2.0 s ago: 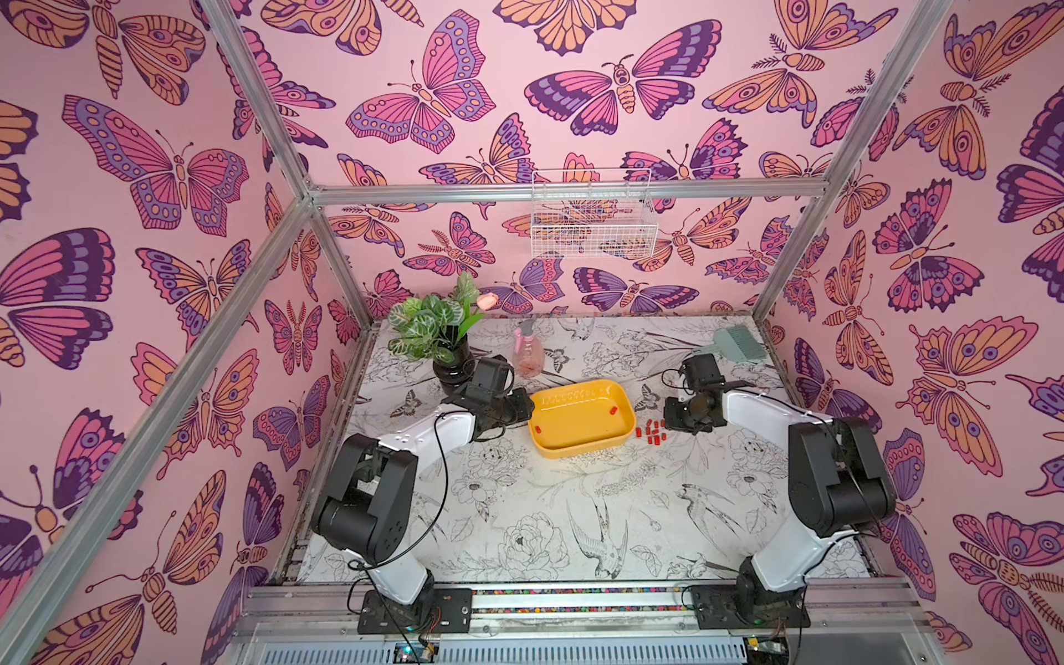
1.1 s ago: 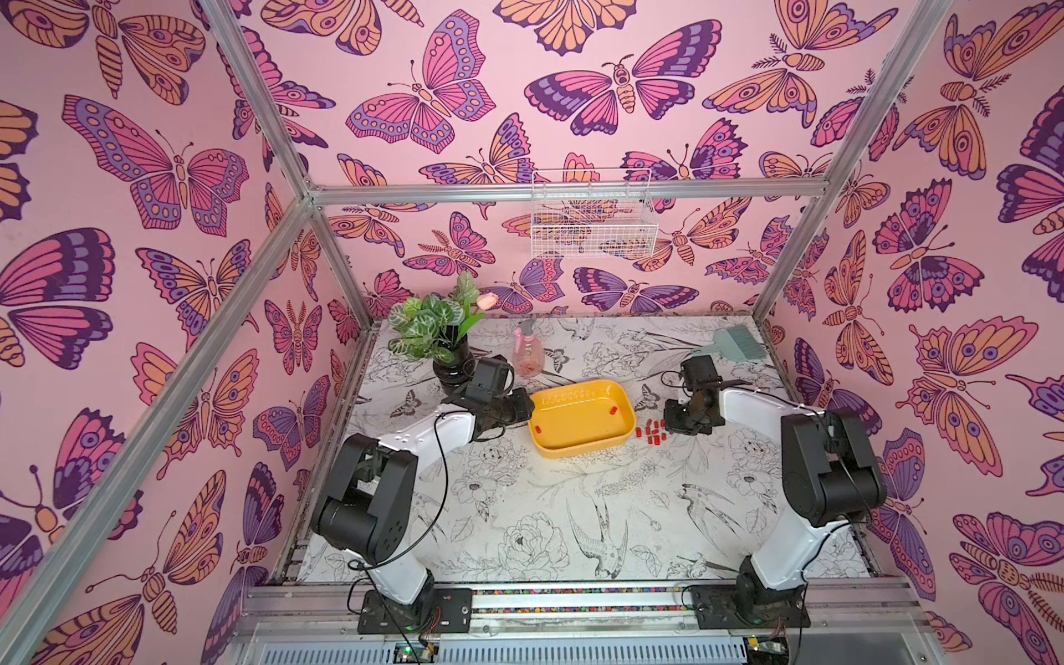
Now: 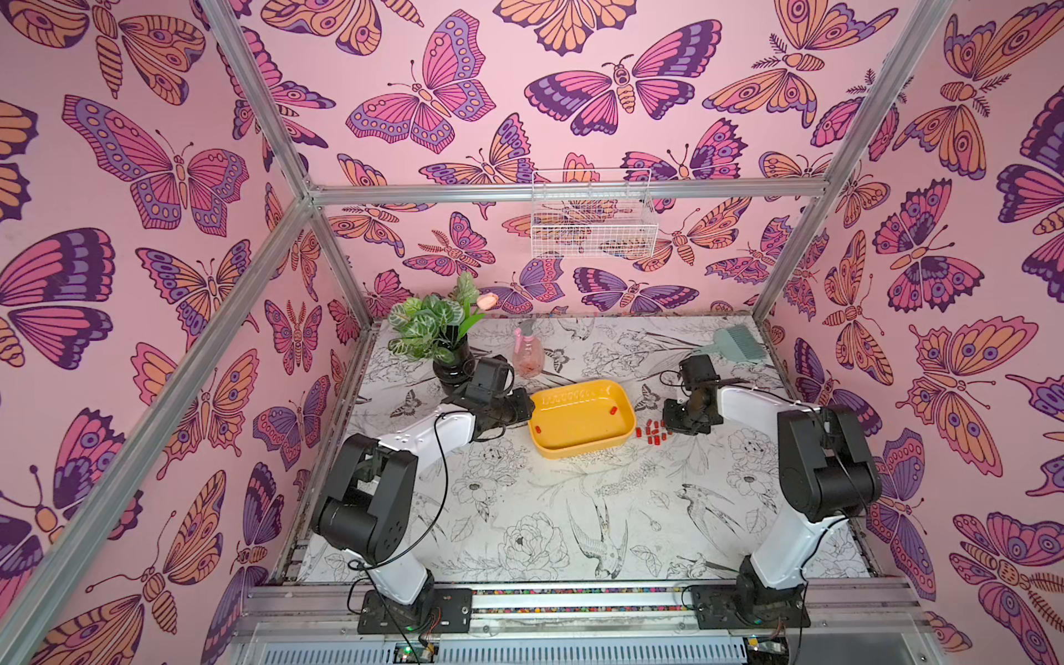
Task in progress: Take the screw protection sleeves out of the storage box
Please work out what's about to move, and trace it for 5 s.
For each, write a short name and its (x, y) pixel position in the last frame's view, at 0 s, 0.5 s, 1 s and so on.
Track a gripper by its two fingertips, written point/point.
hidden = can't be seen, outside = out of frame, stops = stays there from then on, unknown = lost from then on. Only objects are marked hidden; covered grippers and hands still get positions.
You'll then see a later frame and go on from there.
robot's left gripper: (525, 409)/(535, 406) (525, 407)/(535, 404) (530, 401)/(541, 399) (560, 374)/(572, 373) (593, 395)/(605, 396) (602, 401)/(616, 403) (603, 407)/(618, 411) (607, 407)/(622, 410) (610, 411)/(623, 415) (612, 414)/(617, 415) (606, 416)/(610, 417)
robot's right gripper: (667, 426)/(673, 428) (672, 417)/(680, 419) (678, 408)/(688, 410) (682, 401)/(693, 404) (663, 405)/(672, 408) (696, 403)/(706, 407) (701, 406)/(712, 410) (695, 408)/(706, 413) stops

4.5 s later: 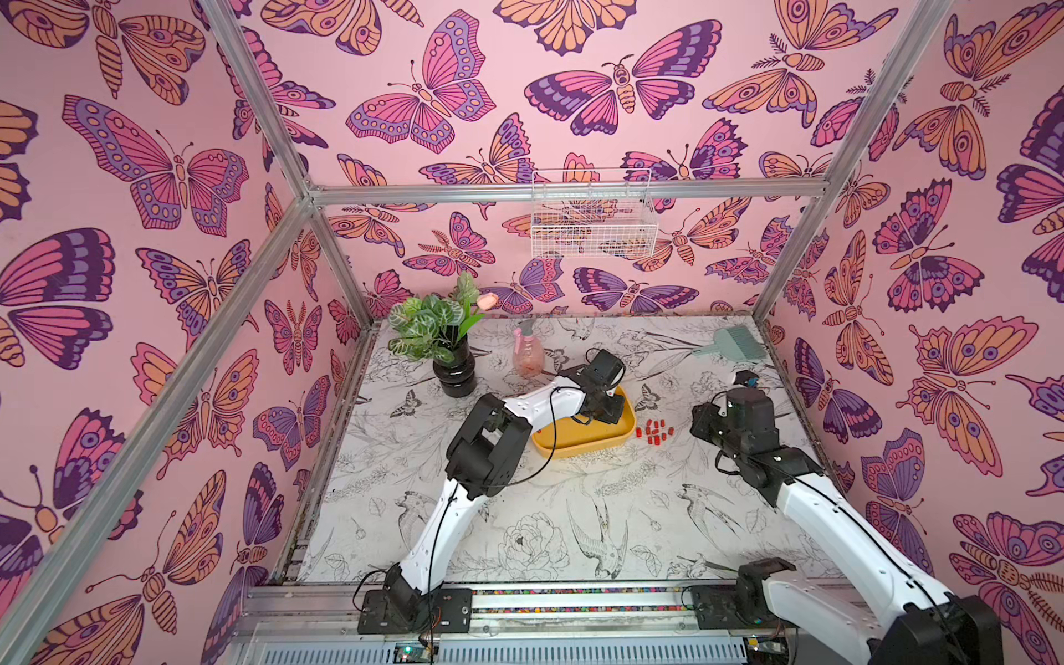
robot's left gripper: (612, 414)/(617, 415) (606, 416)/(610, 417) (606, 403)/(613, 405) (603, 408)/(619, 413) (609, 416)/(623, 420) (612, 418)/(619, 420) (612, 416)/(615, 417) (612, 403)/(616, 405) (537, 390)/(562, 392) (511, 431)/(537, 430) (522, 430)/(543, 428)

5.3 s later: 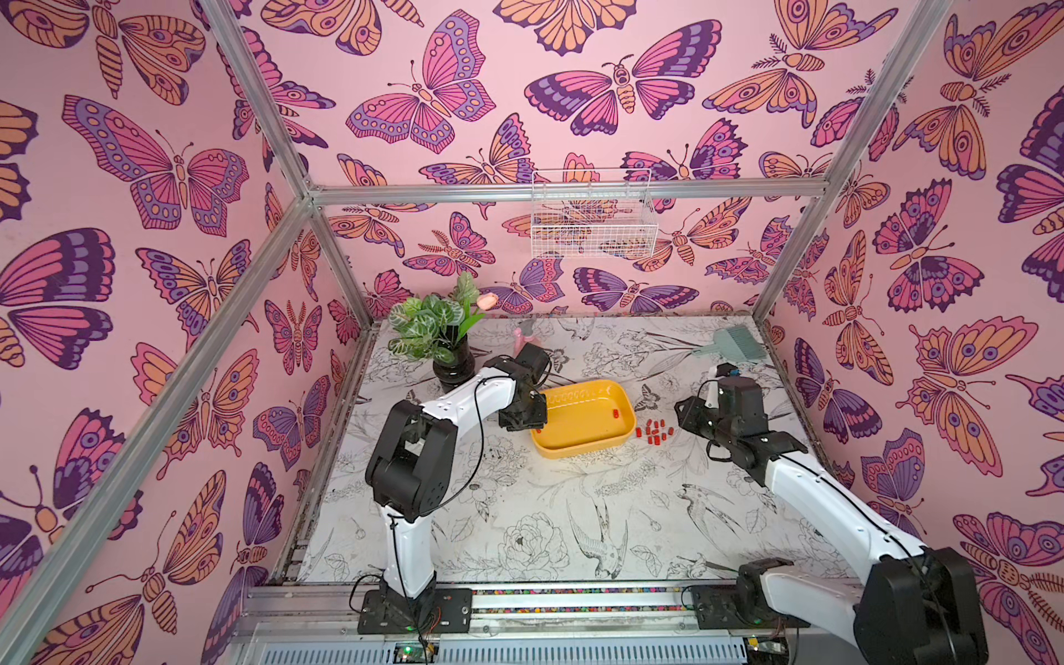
yellow storage box: (582, 417) (582, 426) (583, 432) (582, 441) (576, 443) (569, 432) stops
red screw protection sleeve: (615, 412) (622, 429) (617, 432) (608, 436) (592, 435) (584, 420) (586, 416) (587, 414) (587, 414) hidden hidden
robot's left gripper: (524, 427)/(539, 426) (530, 426)/(533, 426) (526, 423)/(529, 423) (531, 444)/(534, 443) (520, 445)/(524, 444) (518, 426)/(521, 425) (517, 421)/(533, 421) (500, 411)/(521, 408) (471, 409)/(488, 402) (474, 407)/(490, 400) (480, 412)/(495, 404)
robot's right gripper: (676, 406)/(685, 410) (676, 404)/(685, 408) (676, 404)/(685, 408) (675, 404)/(684, 408) (675, 405)/(683, 409) (673, 407)/(682, 411) (669, 404)/(678, 408) (603, 382)/(612, 382) (547, 411)/(557, 409) (533, 417)/(542, 416) (529, 416)/(539, 415)

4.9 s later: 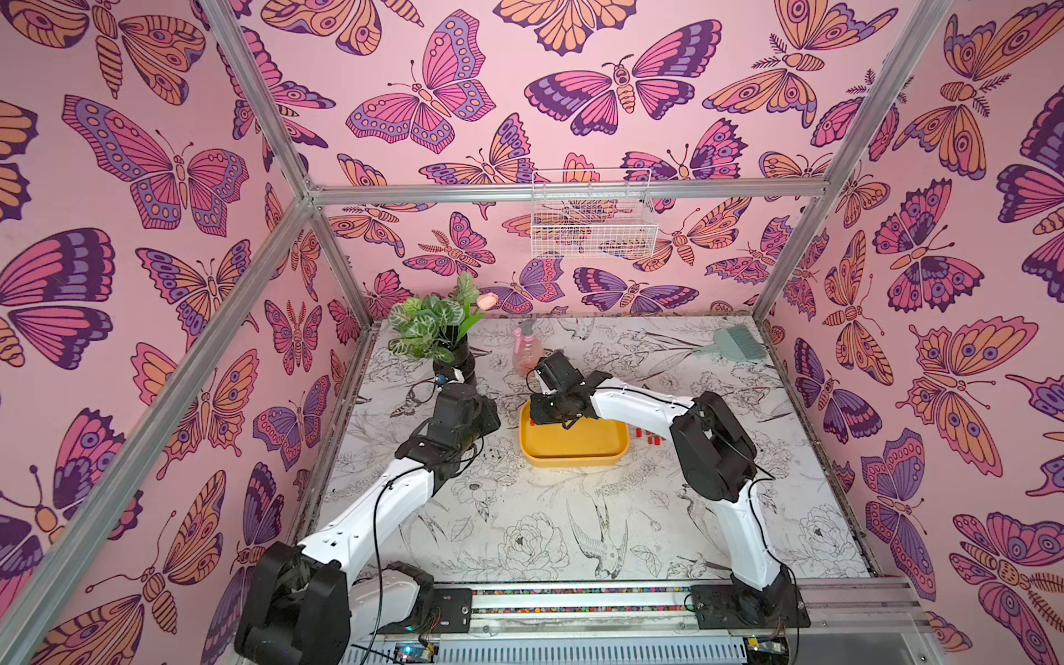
robot's right gripper: (530, 415)/(540, 414) (528, 420)/(537, 419) (527, 420)/(532, 419) (530, 419)/(532, 419) (540, 407)/(541, 407) (574, 406)/(576, 405) (641, 402)/(643, 402) (668, 413)/(670, 413) (672, 439)/(674, 439) stops

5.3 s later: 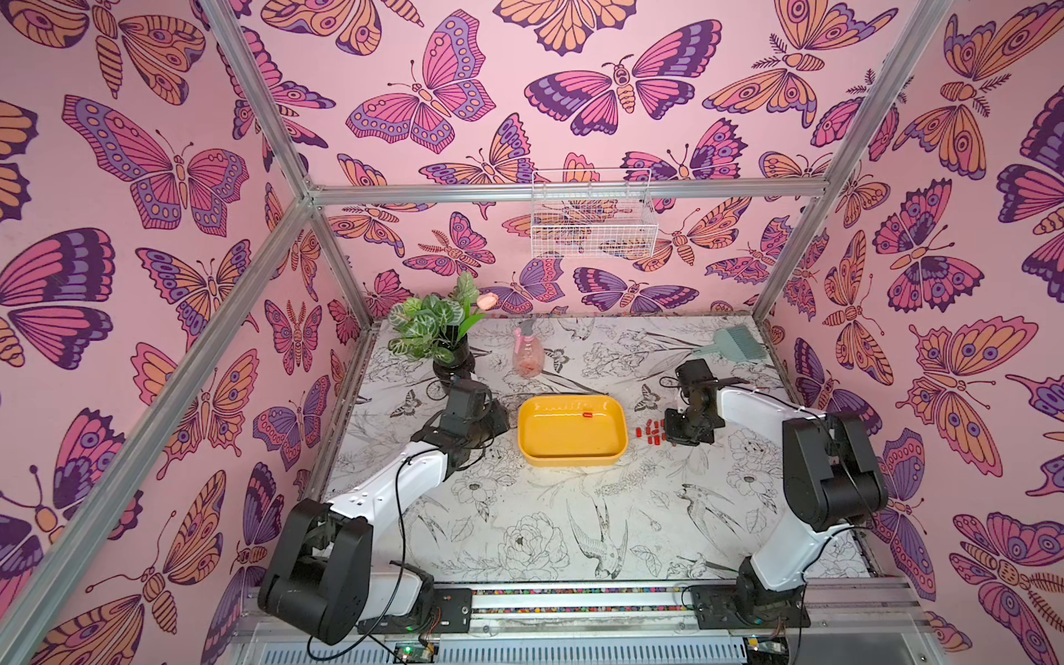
robot's right gripper: (671, 441)/(674, 441) (670, 439)/(676, 440) (670, 435)/(678, 436) (674, 428)/(683, 429) (674, 419)/(686, 420) (655, 415)/(676, 415) (615, 405)/(632, 403) (590, 403)/(599, 401) (580, 409)/(587, 408) stops

